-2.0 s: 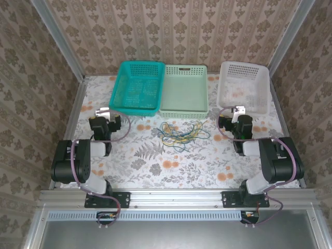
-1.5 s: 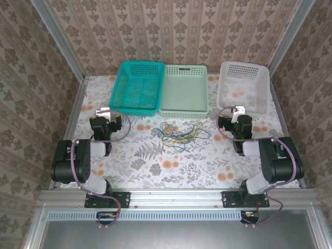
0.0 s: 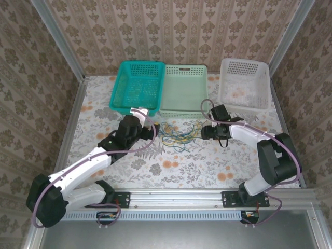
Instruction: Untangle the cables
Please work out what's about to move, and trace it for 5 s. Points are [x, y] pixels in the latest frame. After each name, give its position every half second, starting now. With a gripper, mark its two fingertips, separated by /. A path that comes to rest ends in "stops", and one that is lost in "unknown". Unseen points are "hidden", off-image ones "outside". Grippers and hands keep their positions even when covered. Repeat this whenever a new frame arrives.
long yellow cable: [185, 133] [185, 132] [186, 130] [187, 129] [186, 129] [185, 128] [184, 128] [182, 127] [181, 126] [183, 126] [182, 129]
green cable: [186, 136] [185, 135] [185, 134] [186, 132] [185, 132] [184, 131] [184, 130] [185, 128] [189, 125] [196, 120] [199, 120]
robot's left gripper: [137, 117]/[155, 123] [140, 116]/[158, 123] [143, 113]/[161, 120] [168, 114]/[181, 123] [180, 115]/[190, 122] [179, 115]/[190, 122] [176, 114]/[187, 119] [182, 118]/[186, 120] [171, 115]/[171, 115] [164, 119]/[165, 119] [156, 120]/[156, 120]
robot's right gripper: [204, 135]/[216, 135] [205, 134]/[207, 134] [204, 128]/[204, 128] [200, 126]/[200, 126] [197, 125]/[197, 124] [196, 123]/[197, 123] [197, 121]/[197, 121] [197, 119]/[197, 119] [213, 119]/[213, 119] [220, 114]/[220, 114] [226, 108]/[226, 108]

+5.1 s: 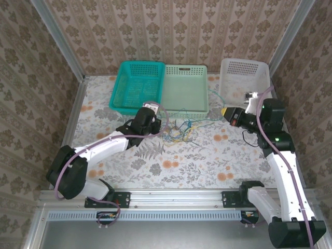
short yellow cable: [178, 139] [175, 150] [170, 154] [170, 154] [170, 154] [170, 154] [170, 154] [170, 154] [170, 154] [168, 153] [166, 151]
long yellow cable: [182, 131] [171, 136] [170, 136] [170, 136] [170, 136] [171, 136] [171, 135] [172, 134] [171, 135] [169, 133] [167, 131]
green cable: [199, 120] [187, 133] [185, 141] [186, 144] stops
blue cable: [178, 130] [177, 136] [178, 137] [178, 137] [178, 138] [178, 140] [178, 140] [178, 139] [180, 137] [178, 136] [174, 135]
robot's left gripper: [156, 121]/[156, 121] [161, 121]/[161, 121] [163, 120]/[163, 120] [163, 119]/[163, 119] [165, 119]/[165, 119] [167, 120]/[167, 120] [169, 123]/[169, 123] [169, 122]/[169, 122] [161, 118]/[162, 118] [160, 114]/[160, 114] [160, 110]/[160, 110]
robot's right gripper: [222, 111]/[223, 111] [207, 126]/[207, 126] [210, 135]/[211, 136] [204, 129]/[216, 131] [182, 134]/[190, 131] [179, 130]/[187, 127] [184, 130]/[195, 125] [190, 135]/[191, 135] [207, 132]/[207, 132] [199, 138]/[210, 137] [186, 137]/[198, 131]

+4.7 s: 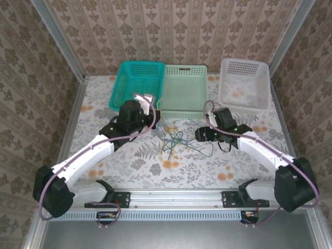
short yellow cable: [167, 151] [166, 151] [165, 151] [165, 151] [165, 151] [164, 151] [162, 151] [159, 151] [157, 152] [157, 155] [157, 157]
long yellow cable: [168, 131] [166, 131] [165, 130] [164, 130] [162, 129] [160, 129] [155, 129] [150, 129] [146, 130] [148, 131] [148, 132]
green cable: [186, 145] [185, 145] [185, 145] [184, 144] [183, 144] [182, 143] [181, 144] [179, 144] [178, 144] [175, 144] [174, 143]
blue cable: [176, 135] [173, 135] [171, 135] [169, 134] [167, 134] [166, 134] [165, 133] [164, 132] [163, 132] [158, 133] [155, 134]
robot's left gripper: [160, 112]/[160, 112] [161, 110]/[161, 110] [161, 110]/[161, 110] [157, 108]/[157, 108] [151, 109]/[151, 109] [152, 106]/[152, 106] [146, 107]/[146, 107] [137, 107]/[137, 107] [124, 112]/[124, 112] [126, 113]/[126, 113] [135, 116]/[135, 116]
robot's right gripper: [197, 135]/[209, 134] [180, 137]/[191, 130] [164, 135]/[173, 125] [161, 130]/[168, 121] [161, 129]/[167, 122] [158, 131]/[162, 124] [160, 126]/[161, 125] [168, 122]/[168, 122] [178, 123]/[178, 123] [179, 126]/[181, 125] [170, 124]/[176, 120]

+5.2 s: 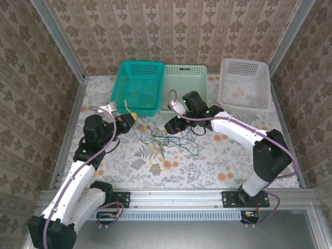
short yellow cable: [157, 157] [157, 157] [157, 157] [157, 157] [156, 157] [152, 153] [151, 153] [151, 153] [151, 153] [154, 152] [172, 140]
long yellow cable: [148, 132] [149, 130] [149, 129] [142, 124] [136, 122] [139, 124] [138, 122] [138, 120] [138, 120] [135, 118] [133, 123]
green cable: [174, 143] [174, 143] [174, 142] [173, 140] [171, 138] [167, 136] [167, 136] [168, 134] [169, 134] [169, 133] [172, 135]
robot's left gripper: [135, 115]/[135, 115] [137, 111]/[137, 111] [136, 108]/[136, 108] [118, 102]/[118, 102] [107, 104]/[107, 104] [119, 105]/[119, 105] [121, 101]/[121, 101] [120, 96]/[120, 96] [120, 96]/[120, 96] [117, 95]/[117, 95] [107, 103]/[107, 102]
robot's right gripper: [165, 128]/[172, 123] [164, 143]/[169, 137] [172, 149]/[172, 148] [181, 154]/[182, 153] [183, 145]/[184, 144] [173, 139]/[182, 132] [155, 144]/[161, 138] [152, 154]/[159, 148] [143, 161]/[151, 154] [152, 159]/[152, 158] [171, 139]/[171, 139]

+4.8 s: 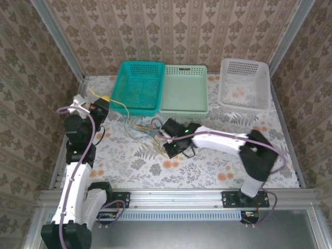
short yellow cable: [166, 150] [182, 125] [188, 98] [182, 76] [163, 67] [145, 75] [142, 90] [146, 93] [147, 97] [147, 104] [144, 102]
long yellow cable: [131, 120] [137, 128] [142, 133] stops
green cable: [170, 134] [175, 136] [180, 135] stops
blue cable: [147, 131] [157, 134] [163, 133] stops
robot's left gripper: [107, 97]/[107, 97] [109, 106]/[109, 106] [111, 113]/[111, 113] [112, 115]/[112, 115] [112, 117]/[112, 117] stops
robot's right gripper: [169, 153]/[169, 152] [189, 122]/[189, 122] [200, 89]/[200, 89] [193, 62]/[193, 62] [156, 55]/[156, 55] [140, 58]/[140, 58] [139, 80]/[145, 85] [140, 82]/[152, 90] [139, 85]/[154, 88] [136, 108]/[151, 98] [143, 105]/[155, 92]

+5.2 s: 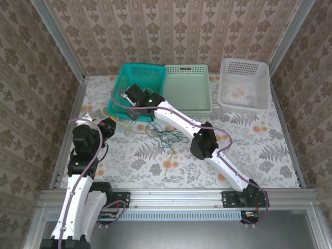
short yellow cable: [143, 99] [146, 108] [147, 107] [147, 105] [148, 103] [147, 101] [147, 99] [147, 98] [147, 96] [145, 95] [137, 93]
long yellow cable: [144, 134] [144, 134] [145, 145] [146, 152] [148, 150] stops
robot's left gripper: [113, 119]/[113, 118] [113, 118]/[113, 118] [114, 117]/[117, 115] [111, 122]/[123, 117] [131, 108]/[139, 107] [140, 98]/[147, 98] [142, 96]/[149, 96] [136, 98]/[143, 99] [141, 100]/[148, 100] [146, 94]/[146, 94] [132, 88]/[132, 88]
robot's right gripper: [133, 111]/[145, 98] [136, 107]/[151, 101] [134, 98]/[149, 94] [133, 98]/[148, 96] [131, 90]/[145, 93] [133, 86]/[146, 92] [135, 81]/[146, 89] [133, 80]/[145, 87] [132, 76]/[143, 84] [132, 76]/[143, 85] [139, 91]/[151, 98]

